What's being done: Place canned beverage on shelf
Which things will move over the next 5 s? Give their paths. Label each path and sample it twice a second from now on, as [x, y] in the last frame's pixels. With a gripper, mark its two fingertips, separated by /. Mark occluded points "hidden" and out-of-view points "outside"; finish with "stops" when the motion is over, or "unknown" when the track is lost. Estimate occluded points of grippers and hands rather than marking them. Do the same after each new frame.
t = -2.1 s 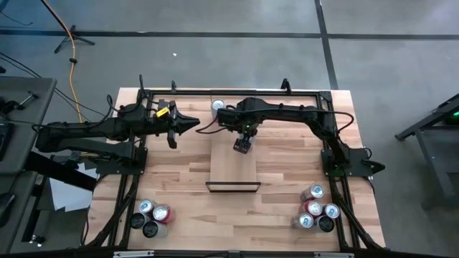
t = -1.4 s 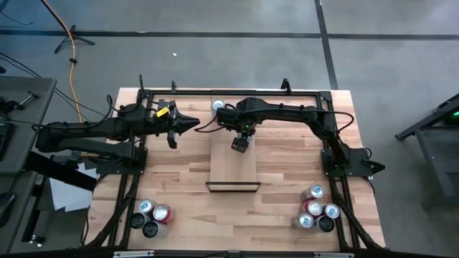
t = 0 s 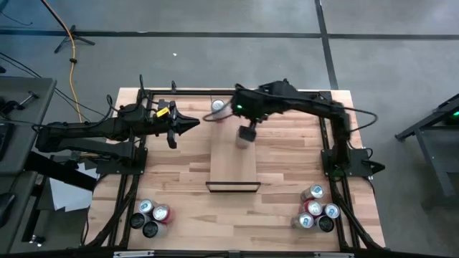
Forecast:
silver and pink can: [243, 138] [243, 138] [243, 138] [243, 138] [243, 137] [242, 133] [240, 123] stops
robot's right gripper: [244, 131]/[251, 112] [259, 147]/[267, 136] [255, 150]/[262, 152] [249, 152]/[249, 152] [248, 152]/[248, 152] [244, 140]/[244, 140] [244, 128]/[244, 128] [243, 132]/[243, 132] [240, 130]/[240, 130] [246, 125]/[246, 125] [247, 119]/[247, 119]

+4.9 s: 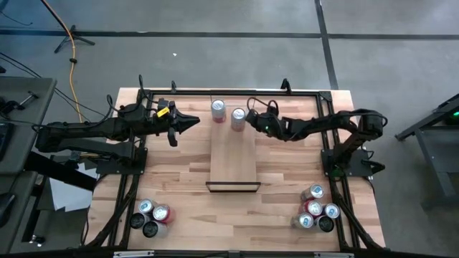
robot's right gripper: [249, 119]/[249, 119] [245, 122]/[245, 122] [241, 128]/[241, 128] [235, 129]/[235, 129] [234, 129]/[234, 129] [231, 119]/[231, 119] [235, 135]/[235, 135] [250, 114]/[250, 114] [245, 107]/[245, 107] [243, 114]/[243, 114] [243, 131]/[243, 131]

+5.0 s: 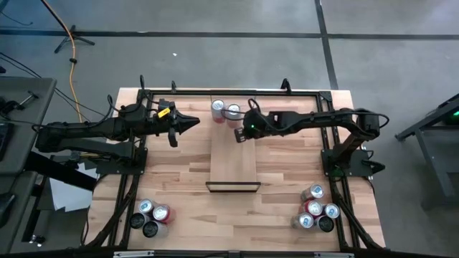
robot's left gripper: [199, 120]/[199, 120] [199, 120]/[199, 120] [199, 119]/[199, 119] [199, 117]/[199, 117] [198, 121]/[198, 121] [198, 120]/[198, 120] [197, 119]/[197, 119] [197, 117]/[197, 118] [196, 109]/[198, 122] [195, 107]/[199, 124] [189, 112]/[195, 124]
robot's right gripper: [243, 131]/[243, 131] [234, 125]/[234, 125] [234, 118]/[234, 118] [239, 118]/[239, 118] [269, 118]/[269, 118] [273, 121]/[273, 121] stops

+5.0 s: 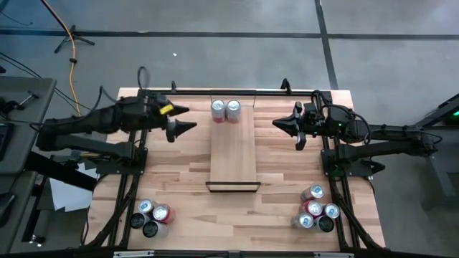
robot's left gripper: [189, 112]/[195, 124] [148, 155]/[164, 161] [130, 188]/[150, 193] [135, 204]/[154, 206] [135, 201]/[154, 203] [132, 200]/[151, 203] [139, 203]/[146, 204] [139, 201]/[149, 204] [134, 201]/[150, 206] stops

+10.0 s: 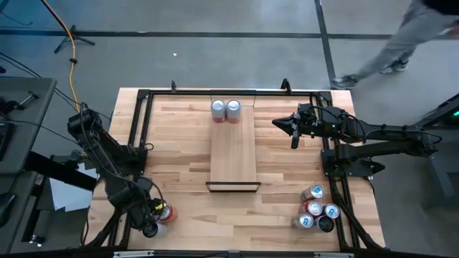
silver and blue can: hidden hidden [149, 204] [163, 169] [176, 137] [197, 128] [217, 134] [224, 136] hidden [227, 139] [227, 139]
robot's left gripper: [136, 203]/[153, 208] [137, 201]/[149, 204] [134, 198]/[144, 200] [154, 164]/[159, 163] [167, 131]/[169, 131] [201, 118]/[206, 124] [219, 126]/[224, 134] [220, 130]/[224, 138] [221, 131]/[224, 139] stops
robot's right gripper: [272, 121]/[272, 121] [272, 121]/[272, 121] [272, 121]/[272, 121] [272, 121]/[272, 121] [274, 113]/[274, 113] [275, 111]/[275, 111] [273, 120]/[273, 120] [264, 126]/[264, 126] [252, 135]/[252, 135] [246, 143]/[246, 143] [243, 142]/[243, 142]

